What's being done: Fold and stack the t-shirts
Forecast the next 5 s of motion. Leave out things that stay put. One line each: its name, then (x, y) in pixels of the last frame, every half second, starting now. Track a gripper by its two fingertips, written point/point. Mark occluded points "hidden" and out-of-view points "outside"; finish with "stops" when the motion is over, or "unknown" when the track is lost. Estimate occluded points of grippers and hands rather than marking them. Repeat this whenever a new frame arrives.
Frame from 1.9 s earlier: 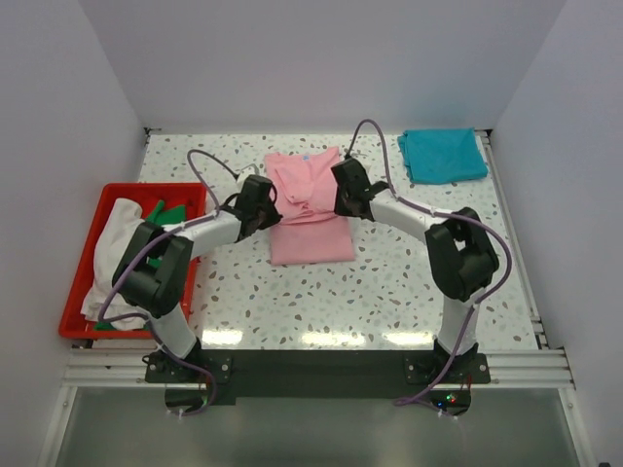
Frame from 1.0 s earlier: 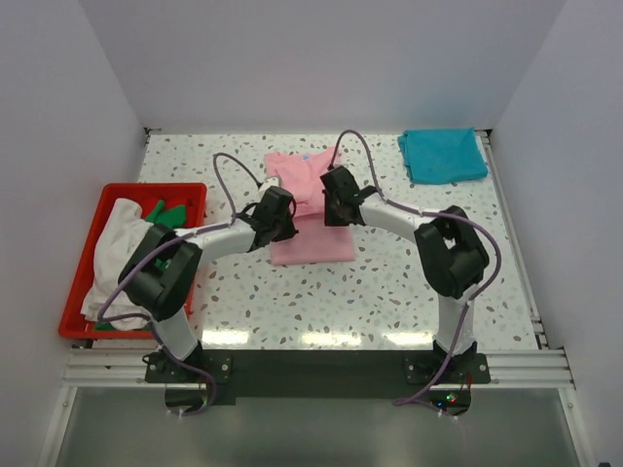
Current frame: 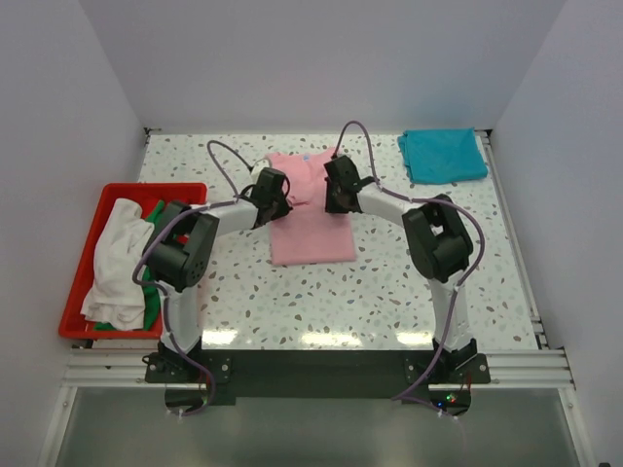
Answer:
pink t-shirt: (310, 208) (308, 236) (314, 238) (320, 237) (320, 237) (320, 237) (320, 238) (319, 246) (319, 262) (324, 263) (326, 249)
robot's left gripper: (285, 209)/(285, 209) (277, 238)/(277, 238) (267, 229)/(269, 228) (262, 218)/(269, 216) (268, 290)/(284, 285) (280, 298)/(293, 292) (290, 298)/(297, 294) (293, 301)/(293, 301) (289, 330)/(289, 330) (293, 312)/(293, 312) (291, 263)/(291, 263)
robot's right gripper: (330, 209)/(333, 210) (333, 239)/(336, 239) (340, 239)/(344, 240) (350, 228)/(355, 230) (371, 272)/(386, 277) (367, 283)/(382, 288) (363, 282)/(371, 286) (369, 289)/(369, 289) (366, 313)/(366, 313) (375, 294)/(375, 294) (368, 258)/(368, 258)

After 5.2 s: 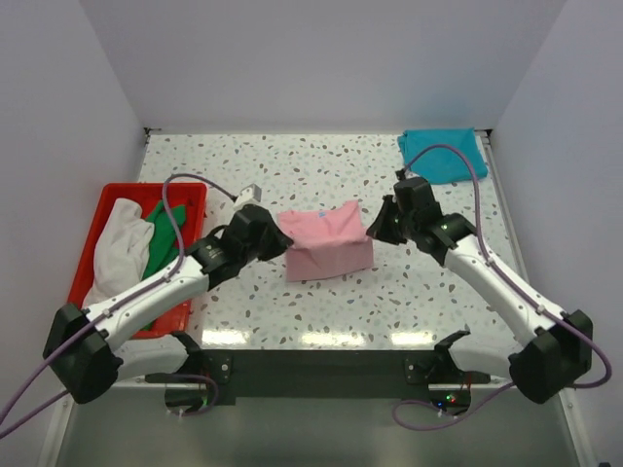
pink t-shirt: (327, 242) (319, 208) (318, 218) (316, 242) (315, 270) (312, 261) (307, 257) (307, 257) (304, 254) (308, 252) (311, 251)
robot's left gripper: (290, 241)/(290, 241) (281, 190)/(281, 190) (282, 184)/(282, 184) (286, 244)/(286, 244) (272, 243)/(272, 243) (266, 235)/(266, 235) (249, 216)/(262, 207) (279, 240)/(279, 240) (269, 225)/(269, 225) (267, 224)/(267, 224) (258, 213)/(263, 209)
robot's right gripper: (369, 231)/(369, 231) (347, 175)/(347, 175) (334, 175)/(334, 175) (349, 243)/(349, 243) (360, 241)/(360, 241) (348, 227)/(350, 227) (353, 206)/(367, 210) (317, 228)/(319, 228) (320, 216)/(321, 216) (329, 215)/(331, 216) (332, 206)/(336, 210)

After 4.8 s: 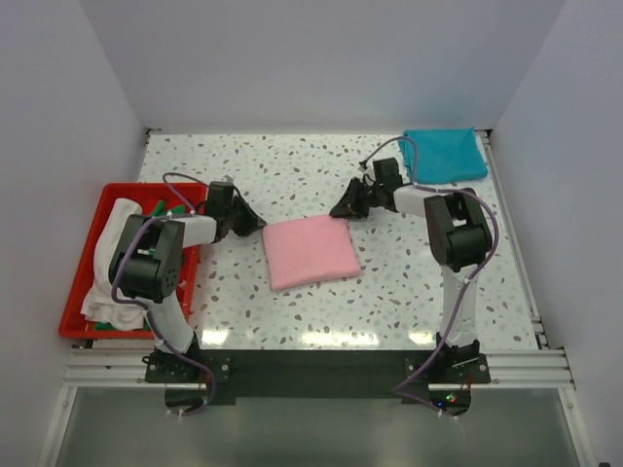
pink t-shirt: (311, 251) (311, 251) (311, 251) (311, 251) (321, 246) (352, 217) (382, 178) (392, 163) (411, 149) (422, 138) (432, 138)
robot's left gripper: (264, 223)/(265, 223) (258, 206)/(267, 202) (306, 249)/(312, 248) (307, 255)/(313, 254) (311, 233)/(317, 233) (290, 207)/(297, 206) (280, 209)/(286, 208) (279, 213)/(285, 213) stops
robot's right gripper: (331, 213)/(333, 215) (349, 184)/(361, 192) (343, 222)/(362, 227) (332, 237)/(349, 239) (347, 238)/(347, 238) (378, 200)/(378, 200) (406, 151)/(406, 151) (416, 132)/(416, 132) (425, 125)/(425, 125) (437, 107)/(437, 107) (446, 110)/(446, 110)

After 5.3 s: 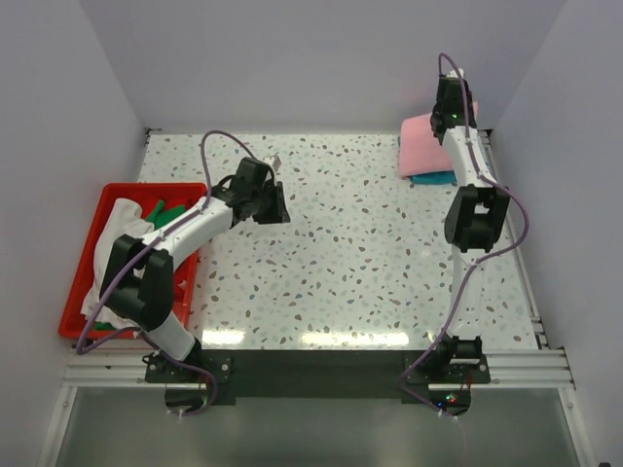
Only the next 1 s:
robot's left gripper: (283, 220)/(289, 219) (280, 217)/(290, 217) (270, 228)/(280, 227)
robot's right gripper: (464, 125)/(474, 123) (420, 129)/(451, 128) (364, 174)/(398, 175)

